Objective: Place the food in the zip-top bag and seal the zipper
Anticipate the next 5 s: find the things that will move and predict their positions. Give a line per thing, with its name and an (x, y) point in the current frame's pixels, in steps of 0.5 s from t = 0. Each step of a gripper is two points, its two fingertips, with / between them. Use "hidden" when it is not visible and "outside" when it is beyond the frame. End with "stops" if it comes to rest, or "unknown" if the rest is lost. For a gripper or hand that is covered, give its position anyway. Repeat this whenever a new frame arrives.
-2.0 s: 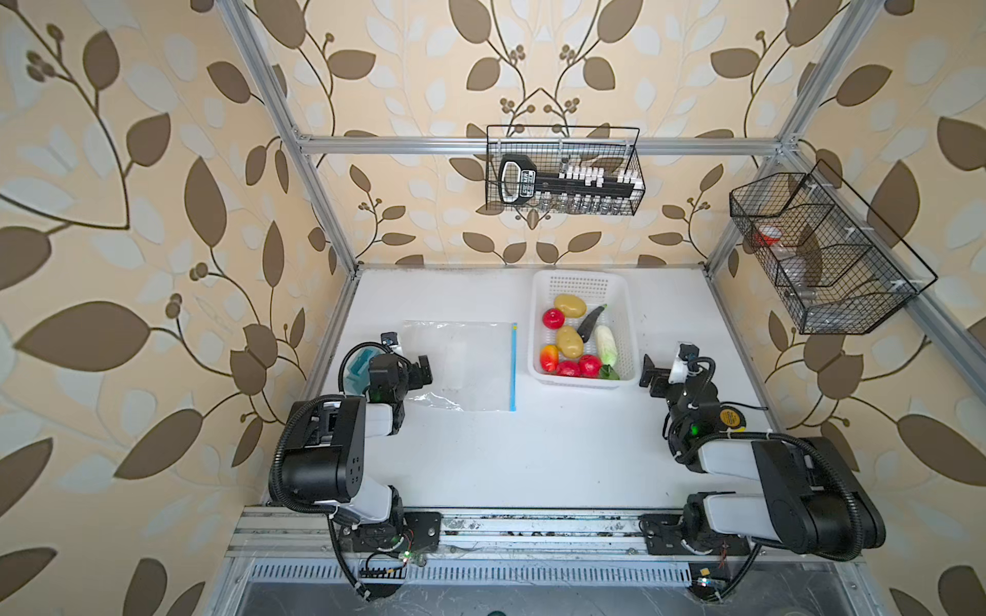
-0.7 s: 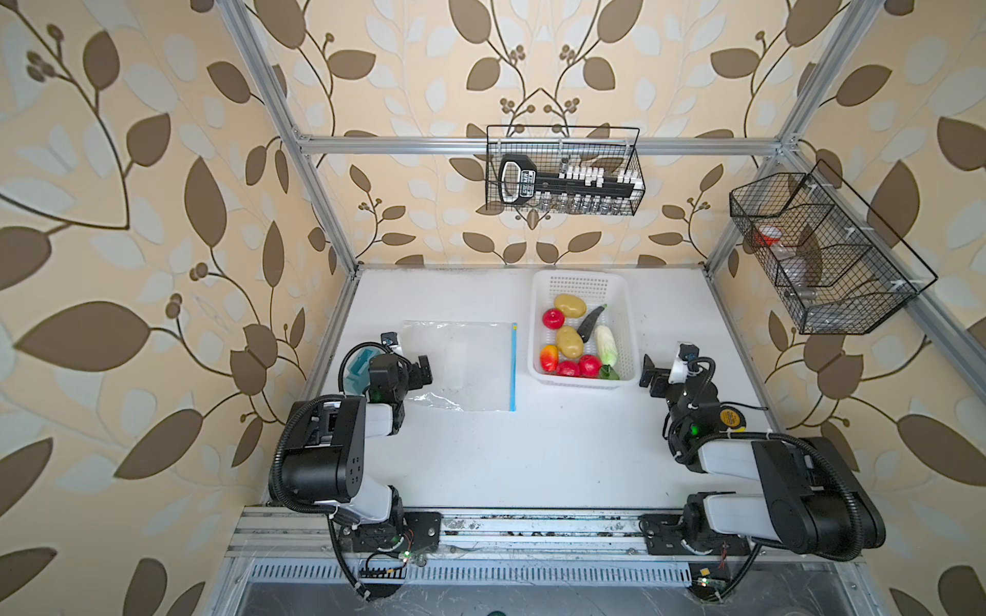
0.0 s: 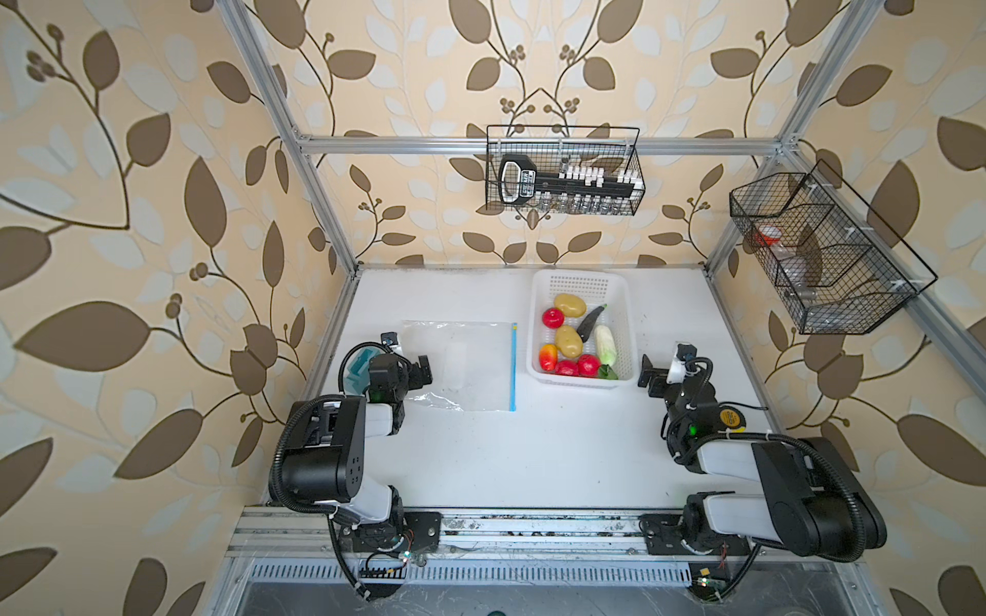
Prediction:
robot's left gripper: (389, 364)/(424, 359) (387, 335)/(423, 330) (421, 320)/(457, 320) (454, 332)/(490, 336) (477, 347)/(511, 353) (483, 353)/(517, 363) (493, 351)/(526, 362) (498, 347)/(529, 364) (492, 352)/(516, 366) (492, 360)/(515, 373) (494, 362)/(514, 372)
robot's right gripper: (645, 357)/(685, 360) (659, 340)/(701, 347) (645, 308)/(689, 313) (601, 307)/(642, 306) (598, 312)/(637, 313) (597, 319)/(635, 321) (598, 321)/(636, 323) (601, 326)/(639, 330) (598, 328)/(635, 333) stops

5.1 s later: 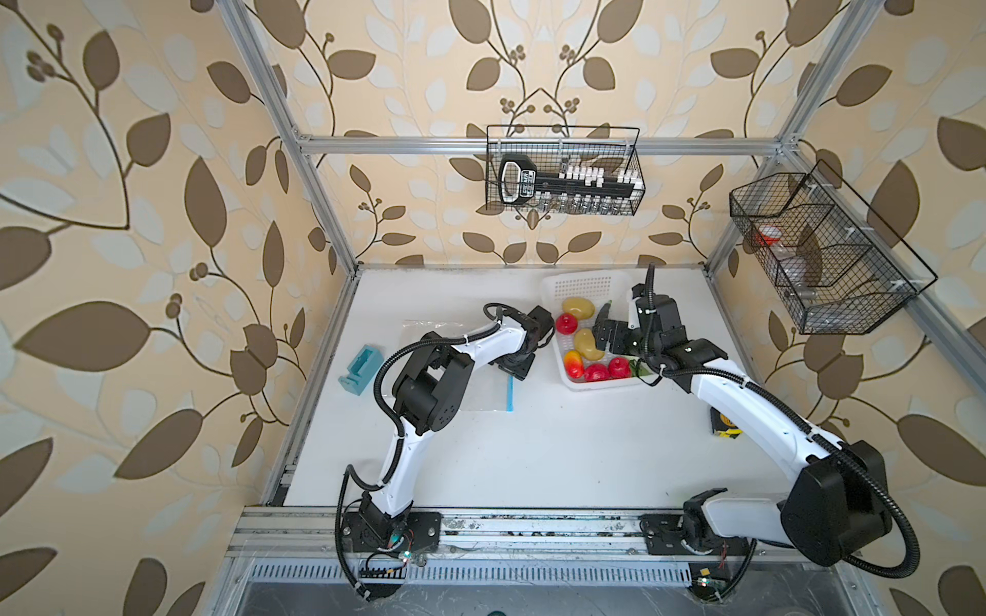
robot's left gripper: (494, 363)/(514, 373) (494, 362)/(508, 369) (491, 361)/(507, 370) (490, 363)/(503, 370) (491, 365)/(498, 369) (494, 364)/(494, 364) (485, 354)/(486, 354) (487, 343)/(487, 344) stops
robot's right gripper: (594, 330)/(630, 335) (593, 330)/(629, 334) (592, 330)/(629, 335) (592, 332)/(629, 336) (594, 331)/(630, 336) (594, 332)/(630, 337) (595, 329)/(632, 334) (578, 322)/(614, 324) (563, 321)/(595, 324) (560, 315)/(588, 320) (556, 315)/(583, 321)

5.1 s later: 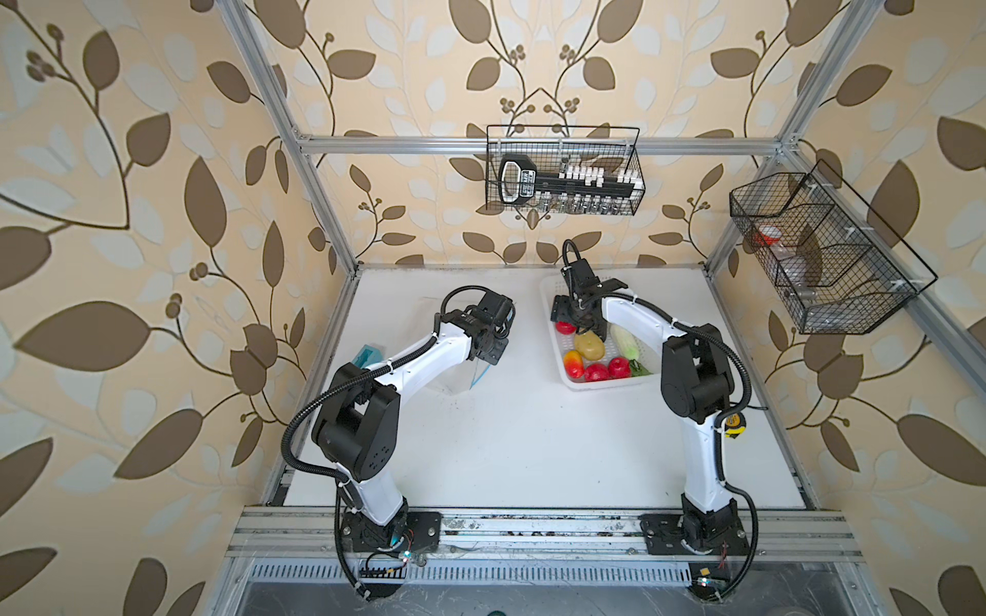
clear zip-top bag with blue zipper: (453, 348) (453, 348) (453, 348) (451, 347) (448, 345) (448, 345) (448, 341) (450, 337) (454, 334) stops
red tomato: (565, 323) (565, 325) (567, 325) (571, 321) (576, 312) (583, 309) (580, 309) (570, 309) (557, 307) (535, 311) (517, 313)
robot's left gripper: (485, 345)/(486, 346) (486, 345)/(486, 345) (485, 347)/(486, 347) (481, 345)/(482, 346) (476, 341)/(477, 341) (477, 343)/(478, 343) (478, 341)/(479, 341) (481, 327)/(482, 328) (484, 329)/(485, 329) stops
robot's right gripper: (555, 316)/(583, 322) (556, 322)/(579, 327) (559, 320)/(577, 326) (565, 317)/(581, 324) (566, 310)/(582, 318) (580, 301)/(595, 311) (574, 304)/(587, 313) (570, 302)/(582, 310) (554, 302)/(566, 307) (529, 308)/(541, 312) (511, 312)/(523, 315)

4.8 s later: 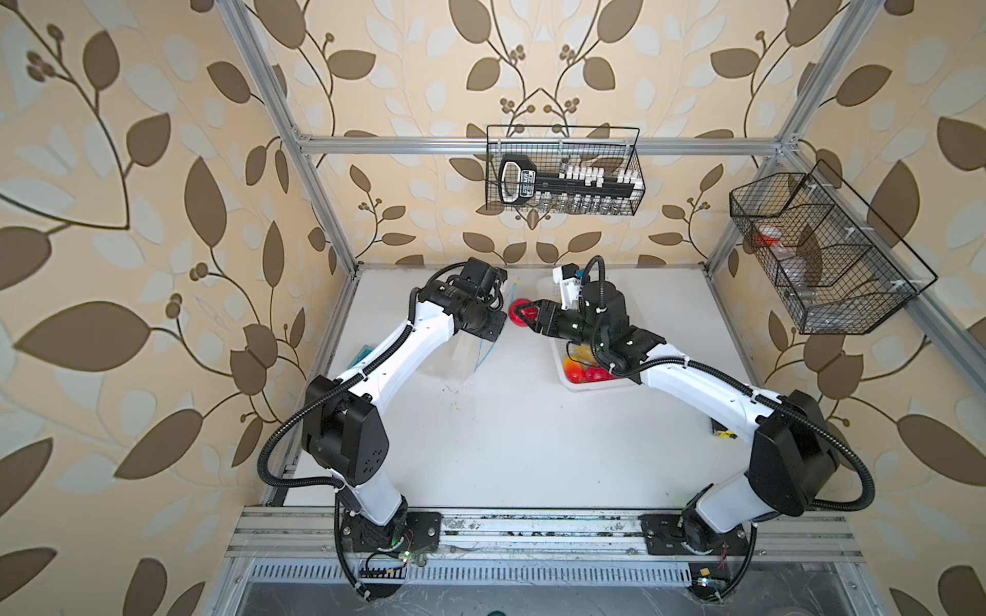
clear zip-top bag with blue zipper: (454, 328) (456, 326) (458, 325) (465, 319) (472, 315) stops
red tomato: (521, 313) (512, 313) (510, 316) (507, 330) (514, 333) (507, 319) (487, 325) (465, 319) stops
robot's left gripper: (490, 325)/(491, 326) (492, 323)/(493, 324) (491, 321)/(492, 321) (492, 311)/(493, 311) (490, 299)/(490, 299) (490, 300)/(490, 300) (491, 298)/(492, 298) (487, 296)/(488, 297) (482, 294)/(483, 295) stops
robot's right gripper: (516, 310)/(529, 313) (505, 310)/(517, 313) (501, 311)/(514, 316) (499, 326)/(513, 329) (508, 331)/(524, 334) (499, 316)/(515, 319) (483, 311)/(506, 314) (493, 305)/(522, 307) (536, 297)/(567, 301) (572, 297)/(606, 308) (571, 317)/(608, 324)

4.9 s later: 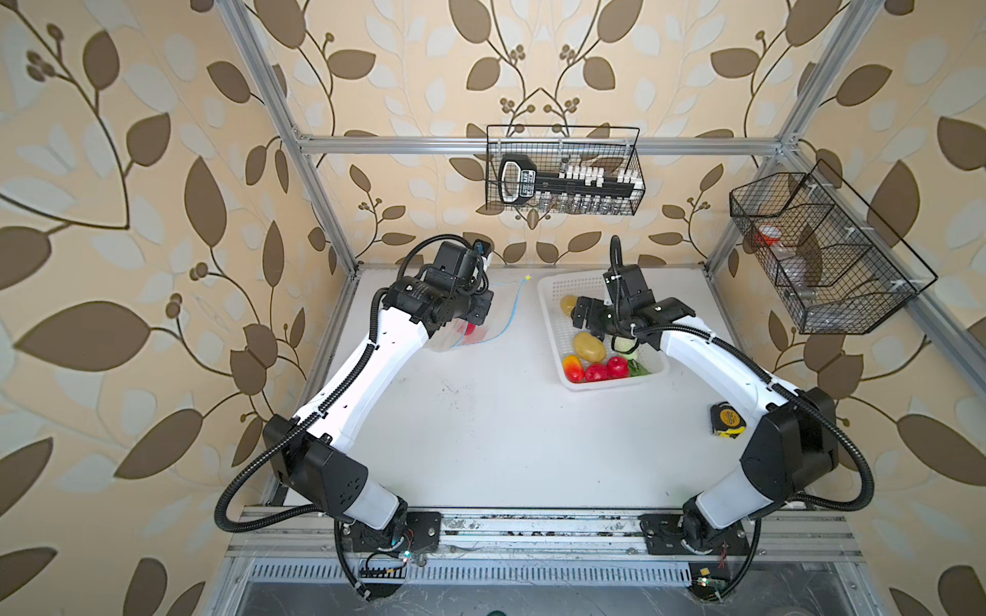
robot's right gripper: (573, 315)/(609, 323) (573, 326)/(611, 327) (572, 341)/(607, 340) (572, 350)/(605, 348) (572, 347)/(602, 347) (573, 346)/(599, 346) (575, 340)/(597, 342) (579, 331)/(598, 336) (568, 342)/(594, 348) (563, 334)/(588, 339) (562, 334)/(583, 337)

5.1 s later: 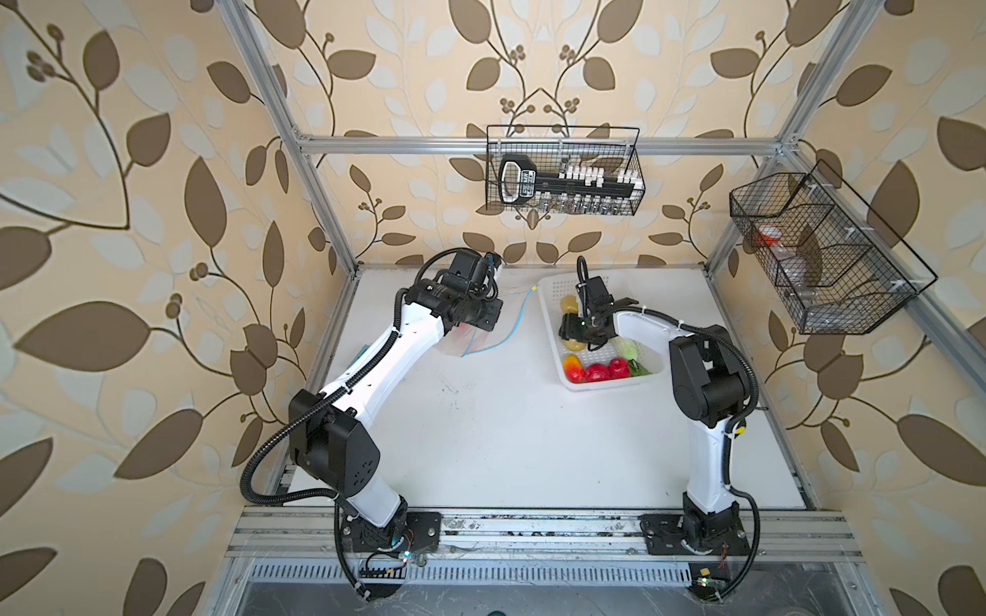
yellow potato: (573, 336) (575, 336) (585, 330) (589, 328) (585, 311) (582, 304) (571, 302) (549, 302) (534, 305) (523, 309) (513, 313)
robot's left gripper: (488, 310)/(489, 311) (488, 310)/(489, 311) (488, 310)/(489, 311) (489, 311)/(489, 311) (487, 304)/(488, 304) (491, 304)/(492, 304) (494, 306)/(495, 307) (496, 304)/(497, 305) (498, 302)/(498, 302) (496, 296)/(497, 296) (497, 290)/(498, 290)
robot's right gripper: (561, 334)/(582, 337) (563, 333)/(583, 338) (574, 322)/(592, 331) (578, 319)/(596, 329) (575, 305)/(592, 314) (571, 300)/(588, 308) (560, 300)/(576, 305) (538, 297)/(553, 302) (509, 297)/(525, 301) (500, 303)/(516, 308) (501, 309)/(518, 314)

